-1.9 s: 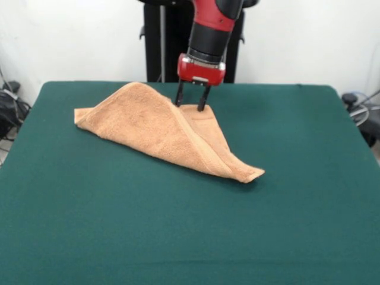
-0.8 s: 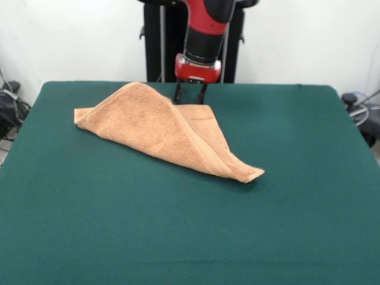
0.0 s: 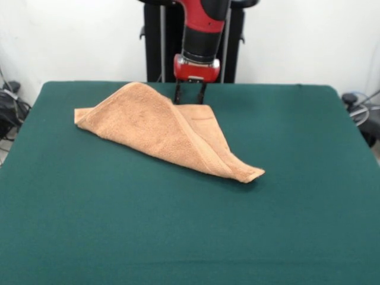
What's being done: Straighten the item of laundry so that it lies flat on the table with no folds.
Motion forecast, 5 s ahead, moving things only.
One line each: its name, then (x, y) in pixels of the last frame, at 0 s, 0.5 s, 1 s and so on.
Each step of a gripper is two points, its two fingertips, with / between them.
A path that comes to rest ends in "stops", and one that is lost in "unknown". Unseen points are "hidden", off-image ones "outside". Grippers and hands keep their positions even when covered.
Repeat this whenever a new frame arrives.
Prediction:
robot gripper: (176, 104)/(199, 106) (176, 103)/(199, 106) (176, 103)/(199, 106) (176, 103)/(199, 106) (171, 99)/(195, 103) (162, 91)/(186, 96) (156, 89)/(180, 94) (148, 105)/(172, 111) (148, 106)/(172, 111) (147, 108)/(171, 113) (146, 109)/(170, 115)

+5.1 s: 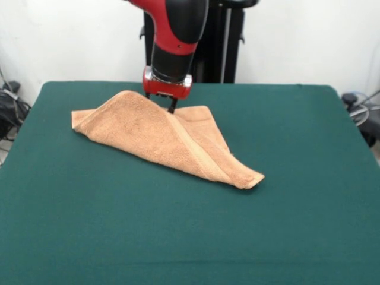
orange towel: (163, 137) (163, 137) (161, 141) (158, 144) (157, 145) (157, 147) (156, 148) (155, 150) stops
robot gripper: (145, 110)/(170, 115) (145, 110)/(170, 115) (142, 112)/(168, 117) (133, 114)/(160, 121) (125, 115)/(153, 122) (118, 112)/(145, 121) (115, 115)/(142, 125) (105, 123)/(133, 131) (91, 130)/(120, 137) (93, 133)/(121, 139) (88, 144)/(118, 149)

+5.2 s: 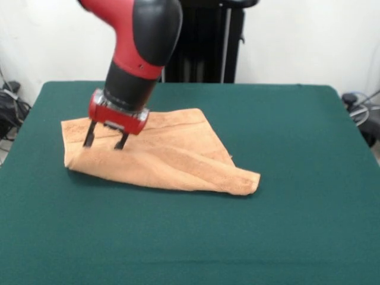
orange towel: (153, 152) (145, 157) (146, 157) stops
robot gripper: (86, 147)/(117, 152) (70, 167)/(100, 174) (70, 169)/(100, 174) (74, 166)/(104, 173) (87, 154)/(118, 160) (77, 148)/(108, 155) (65, 145)/(95, 153) (56, 152)/(85, 160) (57, 152)/(86, 160) (59, 146)/(88, 155) (63, 139)/(92, 148)

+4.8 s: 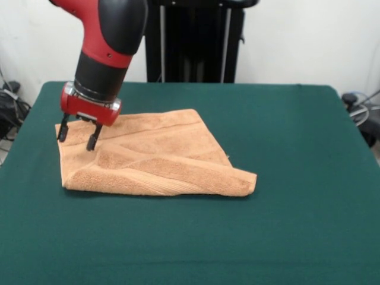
robot gripper: (61, 141)/(90, 150) (67, 138)/(96, 147) (74, 142)/(102, 149) (76, 142)/(104, 149) (83, 138)/(110, 146) (95, 133)/(122, 140) (102, 132)/(128, 139) (104, 133)/(130, 139) (105, 133)/(131, 140) stops

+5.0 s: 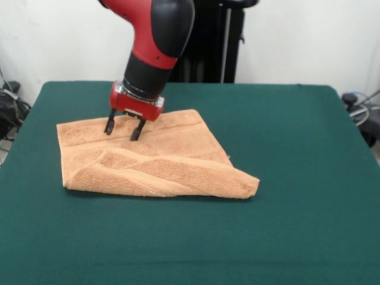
robot gripper: (107, 134)/(133, 141) (114, 135)/(141, 143) (118, 135)/(145, 143) (120, 136)/(146, 144) (120, 137)/(146, 144) (124, 137)/(149, 145) (133, 139)/(159, 147) (134, 143)/(160, 151) (134, 145)/(159, 153) (132, 145)/(157, 153) (127, 145)/(154, 153)

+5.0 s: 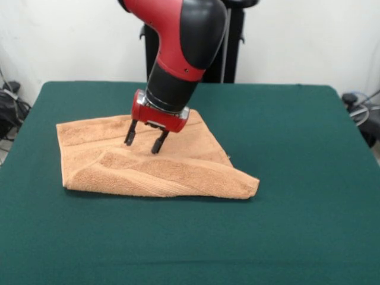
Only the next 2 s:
robot gripper: (127, 145)/(154, 153) (119, 159)/(147, 167) (118, 161)/(146, 169) (111, 135)/(141, 145) (64, 103)/(95, 123)

